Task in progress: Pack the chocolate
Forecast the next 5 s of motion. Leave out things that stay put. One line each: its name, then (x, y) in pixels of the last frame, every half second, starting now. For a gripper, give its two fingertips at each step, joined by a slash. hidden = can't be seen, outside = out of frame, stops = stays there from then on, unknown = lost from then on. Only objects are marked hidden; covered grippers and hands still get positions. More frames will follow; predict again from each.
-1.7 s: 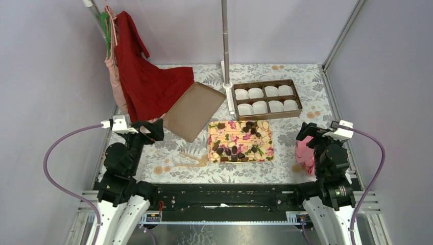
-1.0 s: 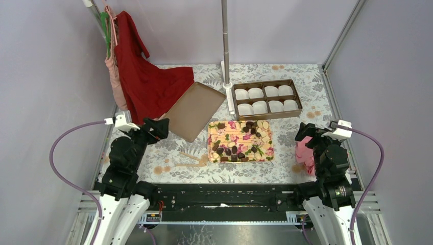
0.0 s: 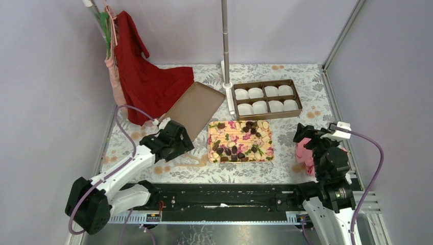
wooden tongs: (191, 160) (191, 160) (191, 160) (190, 161) (186, 160) (184, 155) (189, 141) (203, 126) (219, 116) (234, 113) (245, 113)
robot's left gripper: (177, 155)/(193, 147) (181, 157)/(191, 151) (184, 155)/(191, 150) (186, 154)/(188, 152) (184, 153)/(184, 153) (181, 140)/(181, 140) (186, 128)/(186, 128) (202, 115)/(202, 115) (216, 105)/(216, 105) (231, 101)/(231, 101) (241, 100)/(241, 100)
robot's right gripper: (298, 123)/(320, 127) (299, 124)/(321, 128) (298, 125)/(320, 128) (299, 126)/(321, 129) (298, 126)/(319, 129) (287, 127)/(308, 126) (266, 127)/(283, 124) (250, 127)/(261, 128) (244, 121)/(249, 124) (244, 116)/(247, 120) (243, 114)/(245, 118)

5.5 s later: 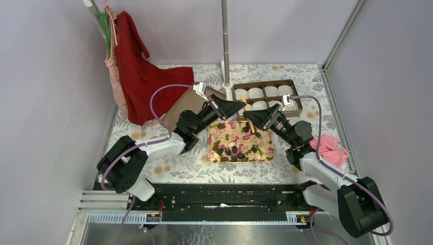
wooden tongs: (248, 114) (248, 116) (247, 118) (245, 122) (241, 126) (238, 129) (236, 130) stops
robot's left gripper: (243, 101)/(243, 101) (244, 103)/(244, 103) (240, 104)/(242, 104) (233, 110)/(241, 106) (235, 114)/(242, 109) (236, 115)/(239, 112) (234, 118)/(235, 117) (231, 120)/(232, 118) stops
robot's right gripper: (244, 112)/(244, 115) (244, 113)/(243, 113) (242, 115)/(243, 115) (242, 120)/(244, 119) (237, 124)/(240, 123) (233, 127)/(236, 125) (231, 130)/(237, 126) (231, 130)/(238, 126) (230, 131)/(238, 126) (230, 133)/(236, 128) (231, 134)/(237, 130)

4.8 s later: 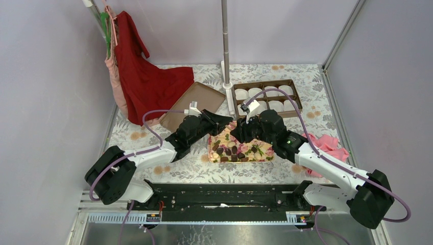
robot's left gripper: (230, 119)/(231, 117) (228, 121)/(229, 116) (227, 124)/(230, 118) (216, 122)/(224, 114) (189, 110)/(207, 105) (168, 102)/(190, 101) (161, 102)/(183, 100) stops
robot's right gripper: (230, 133)/(235, 129) (233, 135)/(238, 131) (234, 134)/(240, 130) (239, 133)/(245, 129) (253, 137)/(260, 133) (261, 139)/(268, 136) (261, 141)/(268, 139) (259, 141)/(264, 138) (258, 141)/(263, 139) (258, 141)/(263, 139) (256, 129)/(261, 127)

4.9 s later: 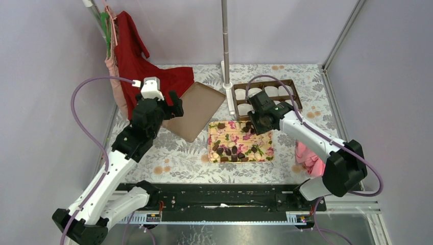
robot's left gripper: (159, 102)/(181, 99) (159, 111)/(180, 109) stops
robot's right gripper: (257, 132)/(262, 130) (251, 110)/(256, 108) (247, 100)/(252, 99) (243, 98)/(248, 97) (242, 98)/(246, 96) (242, 98)/(246, 96) (243, 98)/(248, 96) (248, 101)/(254, 99) (254, 123)/(260, 121) (258, 144)/(264, 142) (257, 151)/(263, 148)

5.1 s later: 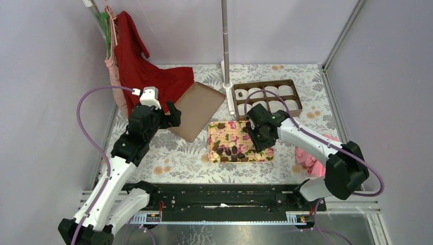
wooden tongs: (260, 145) (260, 146) (262, 148) (261, 148) (261, 148) (261, 132) (261, 116) (261, 104) (261, 93) stops
robot's right gripper: (257, 152)/(263, 149) (257, 154)/(263, 151) (262, 152)/(269, 149) (260, 153)/(267, 150) (259, 156)/(266, 153) (258, 152)/(264, 150) (256, 124)/(261, 122) (257, 102)/(263, 101) (256, 96)/(262, 95) stops

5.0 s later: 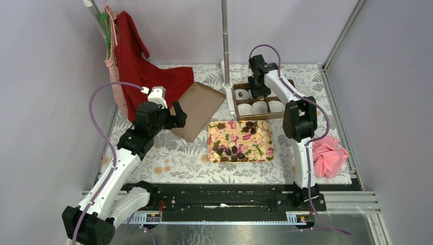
wooden tongs: (260, 95) (267, 101) (269, 121) (263, 132) (259, 134) (258, 136) (257, 139) (256, 140) (256, 140) (258, 135) (261, 127)
robot's right gripper: (255, 99)/(263, 97) (261, 104)/(269, 102) (262, 125)/(270, 123) (257, 136)/(264, 134) (255, 139)/(262, 137) (252, 140)/(259, 138) (251, 146)/(258, 143) (251, 149)/(257, 147) (252, 147)/(260, 144) (252, 149)/(260, 146) (255, 145)/(260, 143)

